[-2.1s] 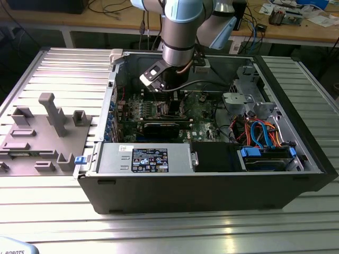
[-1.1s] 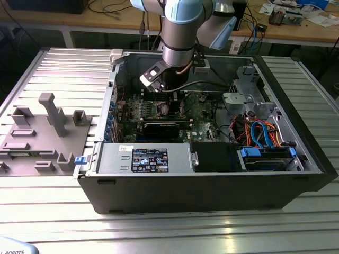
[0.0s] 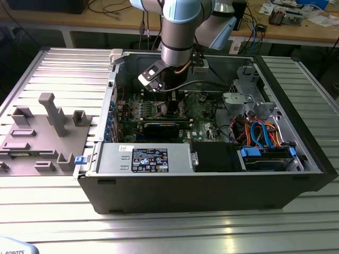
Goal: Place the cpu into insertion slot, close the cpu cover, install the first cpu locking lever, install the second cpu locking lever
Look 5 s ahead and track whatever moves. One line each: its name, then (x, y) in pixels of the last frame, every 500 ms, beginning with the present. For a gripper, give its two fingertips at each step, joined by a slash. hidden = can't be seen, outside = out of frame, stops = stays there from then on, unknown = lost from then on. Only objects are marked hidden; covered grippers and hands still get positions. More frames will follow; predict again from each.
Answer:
gripper: (170, 115)/(169, 106) (170, 115)/(169, 105) (170, 115)/(169, 106) (170, 115)/(169, 106) (170, 116)/(169, 105) (170, 116)/(169, 105) (170, 114)/(169, 103) (170, 112)/(169, 101) (170, 109)/(169, 104) stops

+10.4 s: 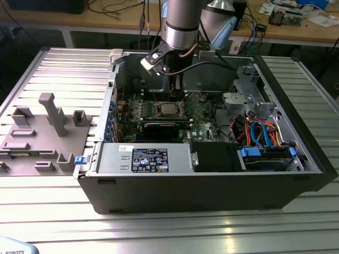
gripper: (173, 100)/(173, 100) (173, 98)/(173, 98) (173, 95)/(173, 95) (173, 94)/(173, 94) (173, 93)/(173, 93) (173, 93)/(173, 93) (173, 93)/(173, 93) (175, 93)/(175, 93) (182, 93)/(182, 93) (187, 93)/(187, 93) (192, 93)/(192, 93)

